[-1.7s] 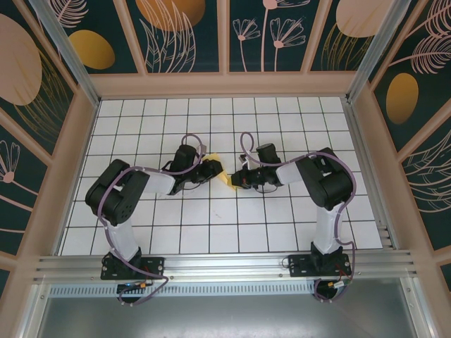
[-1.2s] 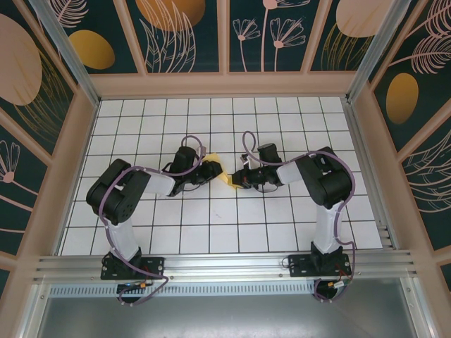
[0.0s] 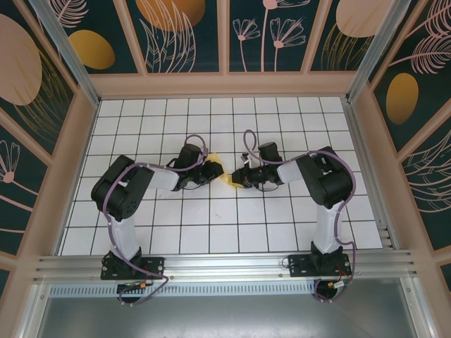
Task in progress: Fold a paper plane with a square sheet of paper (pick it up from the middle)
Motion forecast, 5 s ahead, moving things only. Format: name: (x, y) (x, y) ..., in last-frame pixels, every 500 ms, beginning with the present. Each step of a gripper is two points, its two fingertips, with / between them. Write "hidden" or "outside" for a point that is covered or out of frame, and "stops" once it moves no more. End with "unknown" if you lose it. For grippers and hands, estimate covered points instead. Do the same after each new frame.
robot's right gripper: (229, 181)/(230, 182) (231, 174)/(233, 174) (223, 175)/(223, 175) (228, 179)/(228, 179) (224, 180)/(224, 180) (227, 182)/(227, 182) (228, 183)/(228, 183) (229, 184)/(229, 184) (229, 183)/(229, 183) (230, 185)/(230, 185) (233, 186)/(233, 186)

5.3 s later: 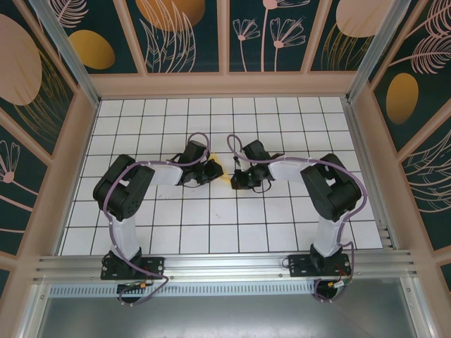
robot's left gripper: (219, 174)/(221, 173) (219, 174)/(221, 173) (219, 173)/(222, 172) (214, 166)/(217, 165) (207, 162)/(211, 160) (194, 156)/(198, 154) (200, 157)/(204, 155) (218, 168)/(220, 167) (226, 172)/(229, 171) (227, 173)/(229, 172) (219, 168)/(222, 166)

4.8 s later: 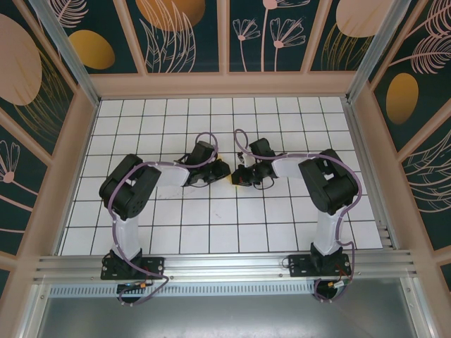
yellow paper plane: (217, 165) (217, 165) (217, 165) (218, 164) (218, 163) (218, 163) (218, 163) (219, 164) (220, 164) (227, 153) (239, 159)
robot's left gripper: (226, 173)/(228, 171) (209, 160)/(212, 158) (196, 154)/(202, 151) (173, 142)/(193, 134) (171, 148)/(191, 141) (197, 157)/(219, 152) (202, 160)/(223, 159) (199, 171)/(212, 168) (213, 168)/(218, 166) (220, 159)/(220, 159) (234, 156)/(234, 156)
robot's right gripper: (232, 183)/(232, 183) (233, 183)/(233, 183) (232, 182)/(233, 183) (230, 167)/(238, 168) (248, 145)/(263, 148) (263, 156)/(282, 160) (272, 156)/(289, 163) (270, 157)/(287, 164) (270, 159)/(287, 165) (270, 159)/(287, 165) (265, 152)/(281, 157)

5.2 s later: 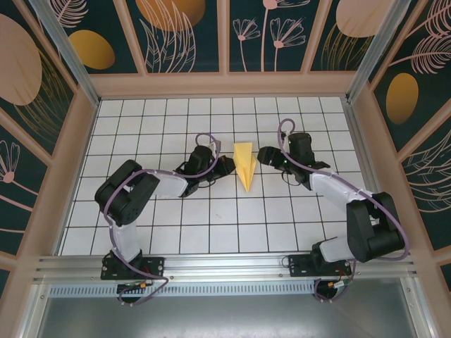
yellow paper plane: (245, 163) (242, 169) (240, 171) (240, 171) (240, 171) (240, 171) (240, 171) (240, 172) (241, 171) (243, 153) (244, 146)
robot's left gripper: (235, 163)/(235, 163) (233, 167)/(233, 167) (232, 170)/(232, 170) (231, 171)/(232, 171) (231, 172)/(231, 172) (231, 172)/(231, 172) (231, 172)/(231, 172) (230, 173)/(232, 172) (210, 163)/(220, 158) (179, 165)/(200, 156) (175, 168)/(196, 158)
robot's right gripper: (260, 154)/(274, 158) (244, 171)/(253, 173) (240, 175)/(250, 177) (240, 175)/(250, 176) (239, 173)/(248, 174) (238, 179)/(248, 180) (236, 179)/(246, 180) (241, 179)/(245, 179) (243, 178)/(244, 178) (244, 156)/(244, 156) (245, 152)/(248, 152)

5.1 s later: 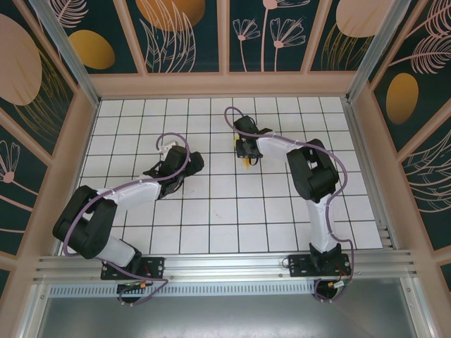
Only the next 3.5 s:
robot's left gripper: (175, 168)/(196, 158) (175, 168)/(196, 159) (155, 146)/(179, 136) (111, 167)/(134, 153) (107, 171)/(132, 160) (116, 157)/(141, 151) (118, 155)/(143, 150) (120, 154)/(145, 150)
robot's right gripper: (245, 152)/(248, 152) (243, 150)/(250, 150) (261, 112)/(282, 117) (327, 135)/(348, 151) (318, 150)/(341, 161) (307, 149)/(330, 154) stops

